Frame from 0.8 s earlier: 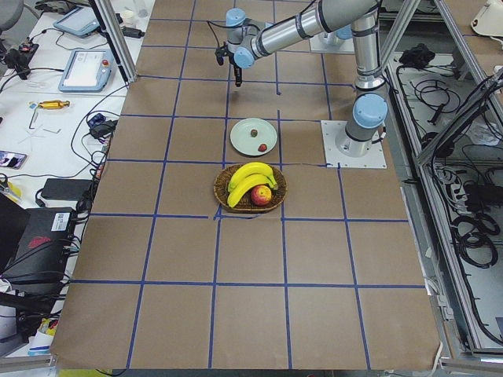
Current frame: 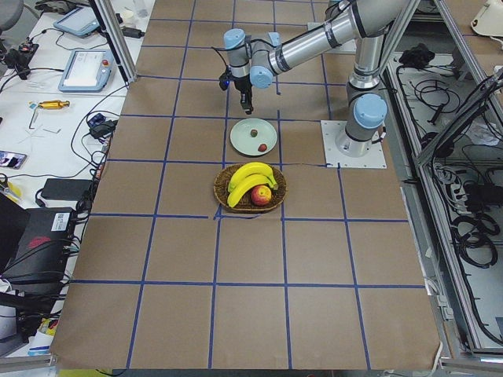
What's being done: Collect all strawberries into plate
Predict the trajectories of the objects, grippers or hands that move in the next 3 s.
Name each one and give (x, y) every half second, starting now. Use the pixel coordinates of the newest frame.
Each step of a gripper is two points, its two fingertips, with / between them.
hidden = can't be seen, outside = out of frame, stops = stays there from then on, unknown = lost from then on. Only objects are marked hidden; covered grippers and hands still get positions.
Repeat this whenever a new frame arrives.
red strawberry: (248, 111) (252, 128) (249, 139) (236, 137) stops
robot's left gripper: (250, 115)/(250, 110) (255, 138)/(256, 132) (253, 142)/(255, 132) (231, 109)/(235, 95) (227, 65)/(232, 52) (231, 53)/(235, 38) (234, 55)/(237, 40)

